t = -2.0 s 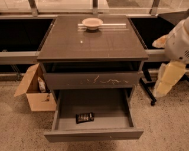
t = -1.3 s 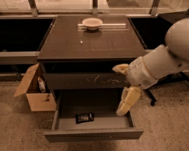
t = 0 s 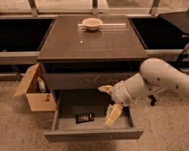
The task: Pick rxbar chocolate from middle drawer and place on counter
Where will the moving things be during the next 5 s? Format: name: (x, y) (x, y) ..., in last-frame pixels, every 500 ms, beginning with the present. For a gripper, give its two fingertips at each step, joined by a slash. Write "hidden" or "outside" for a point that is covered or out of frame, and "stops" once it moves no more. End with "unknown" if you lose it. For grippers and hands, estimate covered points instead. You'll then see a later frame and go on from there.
white gripper with yellow fingers: (99, 89)/(105, 128) (99, 96)/(104, 132) (98, 103)/(103, 137) (98, 107)/(103, 138) (99, 104)/(102, 134) (98, 102)/(101, 129) (95, 100)/(98, 124) (93, 100)/(95, 124) (91, 100)/(92, 125) (88, 101)/(89, 126) (86, 102)/(86, 127)

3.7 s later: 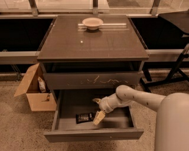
black rxbar chocolate bar: (85, 118) (85, 118) (85, 118) (85, 118) (85, 118) (85, 118) (85, 118) (85, 118) (85, 116) (86, 113) (89, 112)
white gripper with yellow fingers: (93, 100)/(94, 124) (90, 101)/(91, 125) (87, 101)/(88, 126) (86, 102)/(85, 127) (87, 104)/(85, 128) (87, 105)/(85, 129) (87, 105)/(84, 128) (86, 107)/(83, 124) (85, 108)/(83, 119) (85, 108)/(84, 116) (88, 106)/(87, 115)

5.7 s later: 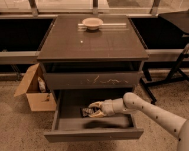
black rxbar chocolate bar: (90, 112) (88, 110) (86, 106) (83, 100) (85, 95) (90, 84) (99, 64) (100, 60) (103, 51) (106, 41) (109, 33)
white gripper with yellow fingers: (89, 106)/(89, 116) (87, 104)/(87, 114) (84, 101)/(84, 111) (82, 92)/(82, 104) (84, 87)/(84, 100) (88, 77)/(89, 89) (96, 56)/(96, 69) (97, 52)/(98, 64) (101, 43)/(101, 56) (106, 34)/(104, 46) (110, 27)/(106, 37)

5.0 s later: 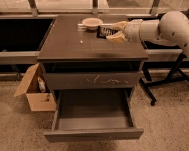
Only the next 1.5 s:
black rxbar chocolate bar: (109, 33) (109, 37) (110, 40) (110, 42)
white gripper with yellow fingers: (110, 27)/(106, 37) (112, 25)/(107, 36) (115, 24)/(108, 35) (117, 22)/(109, 34)

